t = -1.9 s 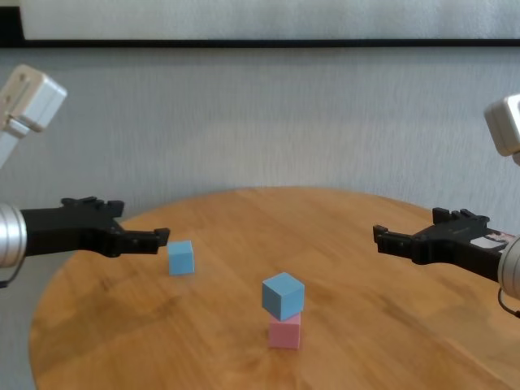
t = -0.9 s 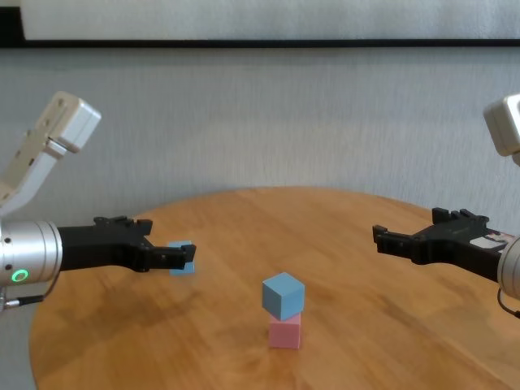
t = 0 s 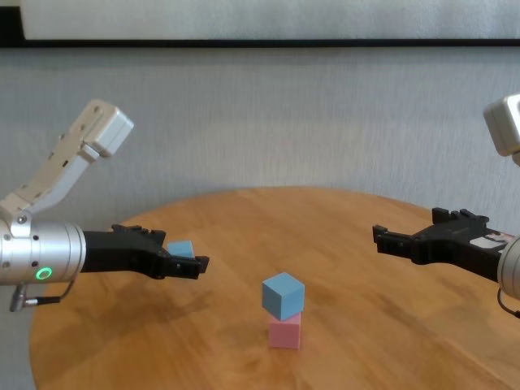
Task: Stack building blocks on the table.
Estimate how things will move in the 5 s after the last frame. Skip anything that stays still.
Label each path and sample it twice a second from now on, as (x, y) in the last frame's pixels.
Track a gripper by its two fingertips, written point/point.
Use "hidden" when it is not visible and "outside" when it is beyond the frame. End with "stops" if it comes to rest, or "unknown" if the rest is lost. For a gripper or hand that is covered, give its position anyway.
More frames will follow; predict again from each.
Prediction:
light blue cube: (180, 258) (180, 258) (180, 258) (180, 258) (180, 258) (180, 258) (181, 258) (184, 258) (184, 256) (167, 242) (158, 208)
robot's left gripper: (159, 232)/(199, 255) (155, 233)/(197, 254) (155, 235)/(198, 254) (155, 242)/(198, 261) (159, 245)/(202, 264) (161, 245)/(204, 263) (165, 246)/(206, 263) (173, 250)/(204, 264) (172, 250)/(197, 261) (158, 235)/(182, 245) (145, 199)/(171, 209)

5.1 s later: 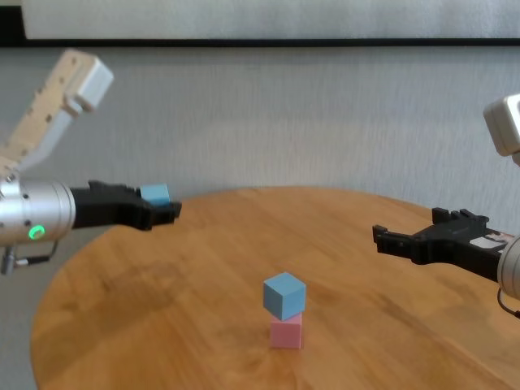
light blue cube: (156, 201) (178, 199) (200, 197) (238, 212) (250, 227) (258, 236) (264, 236) (283, 245) (288, 253) (288, 259) (288, 265)
robot's left gripper: (144, 191)/(171, 202) (164, 175)/(192, 188) (200, 189)/(227, 203) (227, 202)/(255, 218) (241, 215)/(269, 233) (246, 222)/(274, 240) (252, 222)/(281, 240) (269, 232)/(299, 250) (275, 240)/(305, 259) (274, 245)/(304, 265) (274, 251)/(304, 270)

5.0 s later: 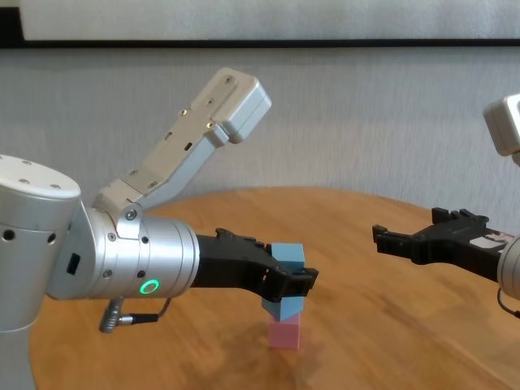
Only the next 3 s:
light blue cube: (288, 265) (288, 266) (287, 270) (284, 275) stops
robot's left gripper: (274, 251)/(304, 270) (275, 252)/(304, 271) (273, 251)/(305, 272) (264, 245)/(309, 273) (244, 206)/(297, 239) (172, 144)/(226, 174) (131, 125)/(185, 155)

